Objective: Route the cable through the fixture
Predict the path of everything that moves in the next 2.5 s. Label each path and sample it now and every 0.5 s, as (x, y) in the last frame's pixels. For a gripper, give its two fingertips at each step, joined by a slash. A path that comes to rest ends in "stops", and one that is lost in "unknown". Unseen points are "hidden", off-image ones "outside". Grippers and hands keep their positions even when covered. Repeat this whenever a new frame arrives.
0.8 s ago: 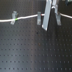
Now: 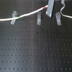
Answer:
white cable with red and green tape: (39, 10) (40, 11) (40, 13) (41, 14) (41, 14) (41, 15)
robot gripper: (63, 4)/(64, 3) (64, 4)/(65, 3) (63, 4)/(64, 3) (62, 4)/(63, 3) (58, 5)/(59, 4) (56, 7)/(57, 6)

